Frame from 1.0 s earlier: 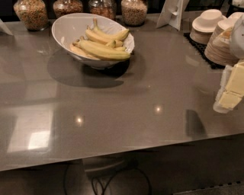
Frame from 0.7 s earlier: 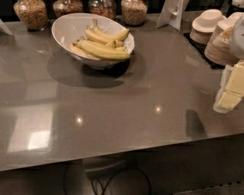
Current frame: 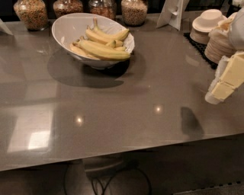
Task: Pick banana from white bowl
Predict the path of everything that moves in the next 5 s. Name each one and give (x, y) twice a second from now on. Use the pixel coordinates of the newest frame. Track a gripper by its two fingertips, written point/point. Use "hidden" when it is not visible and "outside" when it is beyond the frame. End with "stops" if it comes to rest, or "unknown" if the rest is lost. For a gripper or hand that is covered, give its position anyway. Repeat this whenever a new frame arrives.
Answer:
robot gripper: (210, 99)/(210, 34) (192, 89)/(195, 27) (173, 78)/(181, 20) (153, 68)/(163, 14) (131, 58)/(139, 12) (114, 52)/(119, 15) (107, 54)/(111, 28) (105, 59)/(108, 34) (103, 60)/(107, 37) (102, 60)/(105, 41) (102, 58)/(104, 45)

